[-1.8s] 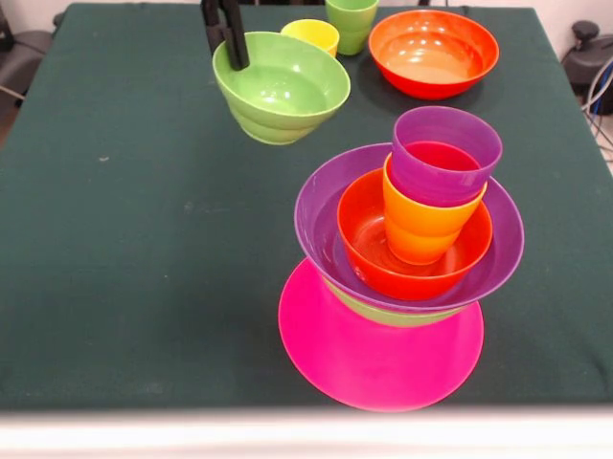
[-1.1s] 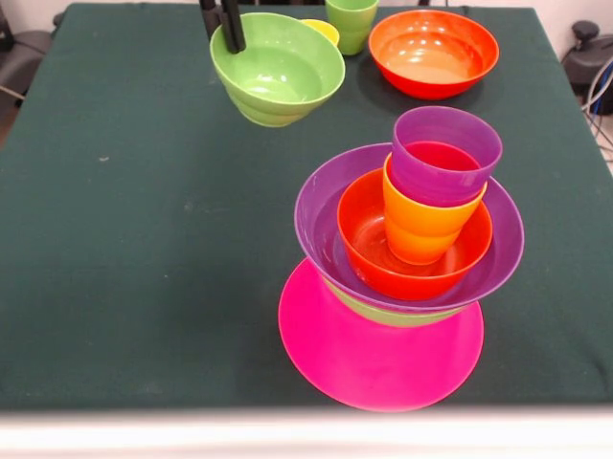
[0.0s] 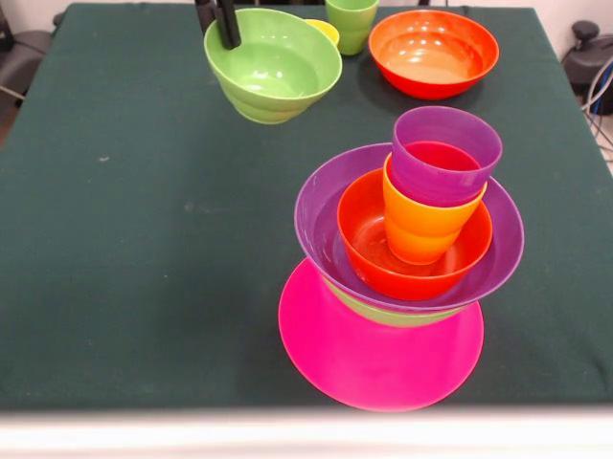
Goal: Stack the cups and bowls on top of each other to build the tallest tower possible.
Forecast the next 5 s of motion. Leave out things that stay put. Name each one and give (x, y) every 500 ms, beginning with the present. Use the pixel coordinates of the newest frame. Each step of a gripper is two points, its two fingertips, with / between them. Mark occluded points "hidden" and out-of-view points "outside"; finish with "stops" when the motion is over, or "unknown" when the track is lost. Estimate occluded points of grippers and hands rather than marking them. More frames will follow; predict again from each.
green bowl: (273, 65) (283, 47) (312, 36) (364, 36) (421, 36) (461, 46) (468, 64) (464, 77) (465, 77) (471, 77) (493, 73)
black two-finger gripper: (211, 42)/(232, 48) (217, 21)/(239, 26) (241, 6)/(264, 11) (284, 5)/(309, 10) (332, 3)/(360, 5) (362, 16)/(395, 15) (369, 39)/(401, 38) (368, 57)/(397, 57) (368, 57)/(398, 57) (374, 57)/(404, 56) (396, 53)/(426, 51)

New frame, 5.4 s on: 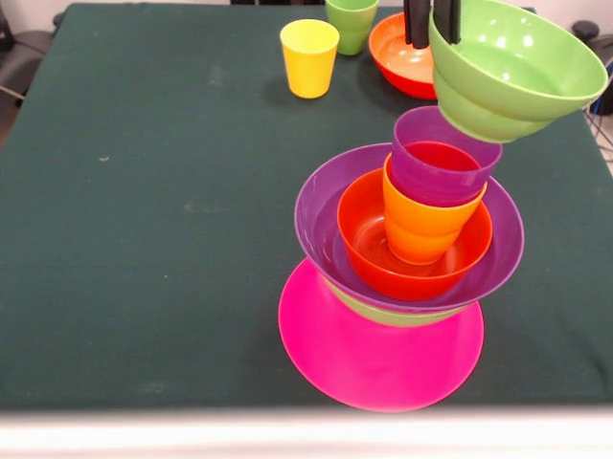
green bowl: (516, 69) (515, 72) (511, 74) (495, 77) (484, 82) (476, 95) (472, 108) stops
black two-finger gripper: (418, 47)/(448, 44) (416, 51)/(446, 48) (413, 54)/(443, 52) (399, 57)/(429, 56) (389, 63)/(418, 62) (386, 76)/(412, 77) (379, 90)/(418, 93) (365, 96)/(429, 101) (353, 97)/(431, 103) (344, 97)/(420, 102) (337, 97)/(413, 102)

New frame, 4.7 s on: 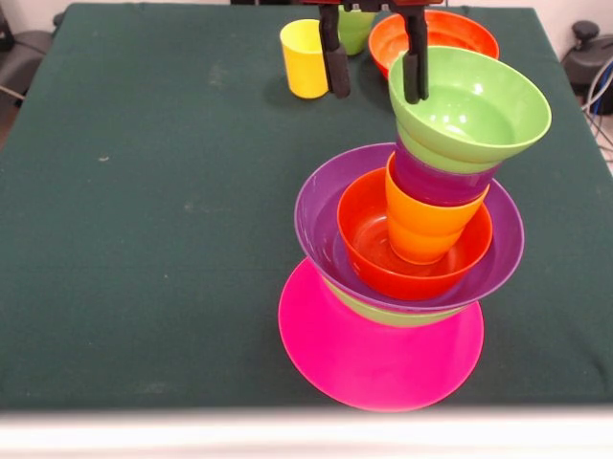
green bowl: (469, 112) (469, 112) (469, 112) (469, 112) (466, 112) (463, 112) (463, 112) (462, 112) (461, 112) (455, 111) (436, 105)
purple cup: (447, 164) (447, 164) (447, 164) (447, 164) (446, 165) (443, 165) (443, 165) (443, 165) (443, 166) (439, 165) (426, 157)
orange cup: (434, 206) (434, 206) (434, 206) (434, 206) (434, 205) (433, 205) (433, 205) (433, 205) (433, 205) (431, 203) (422, 197)
black two-finger gripper: (340, 97)/(416, 102) (335, 97)/(411, 102) (333, 98)/(410, 104) (332, 99)/(408, 104) (327, 99)/(403, 104) (322, 99)/(397, 105) (322, 99)/(397, 105) (322, 100)/(397, 106) (321, 101)/(397, 107) (316, 103)/(391, 108) (301, 103)/(374, 109)

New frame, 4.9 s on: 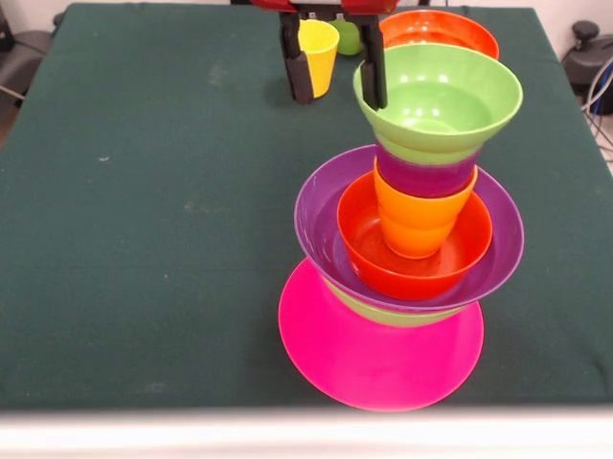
black two-finger gripper: (303, 103)/(375, 109) (296, 103)/(368, 108) (342, 69)/(424, 73) (398, 26)/(491, 27) outside outside outside (279, 8)/(346, 13) (259, 45)/(317, 50) (252, 65)/(303, 72) (251, 58)/(296, 66)

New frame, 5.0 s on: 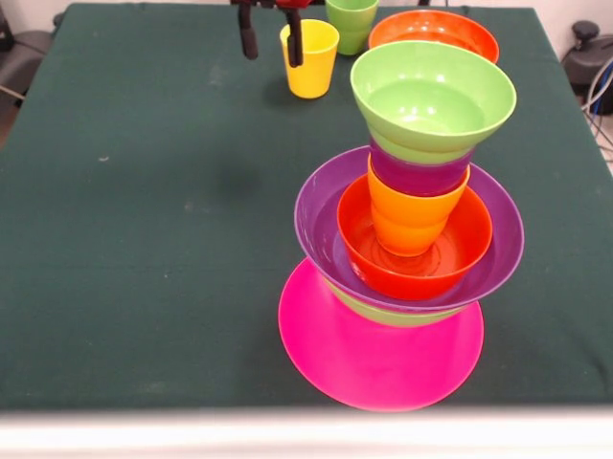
black two-finger gripper: (251, 58)/(296, 66) (237, 46)/(280, 54) (233, 34)/(274, 43) (245, 21)/(286, 30) (262, 3)/(302, 11) (281, 1)/(321, 5) outside outside outside (306, 1)/(343, 9) (299, 8)/(336, 15)

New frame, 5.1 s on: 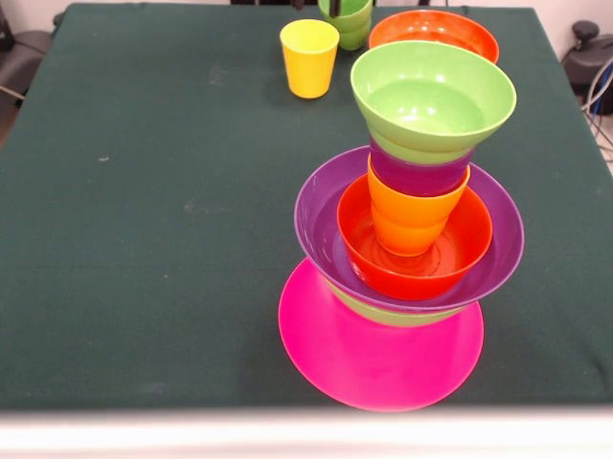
green cup: (346, 19) (348, 15) (358, 10) (364, 7) (362, 8) (362, 8) (362, 8) (362, 8) (364, 7) (375, 3) (378, 2)
black two-finger gripper: (298, 10)/(334, 17) (299, 9)/(335, 17) (317, 8)/(353, 15) outside outside outside outside outside outside outside outside

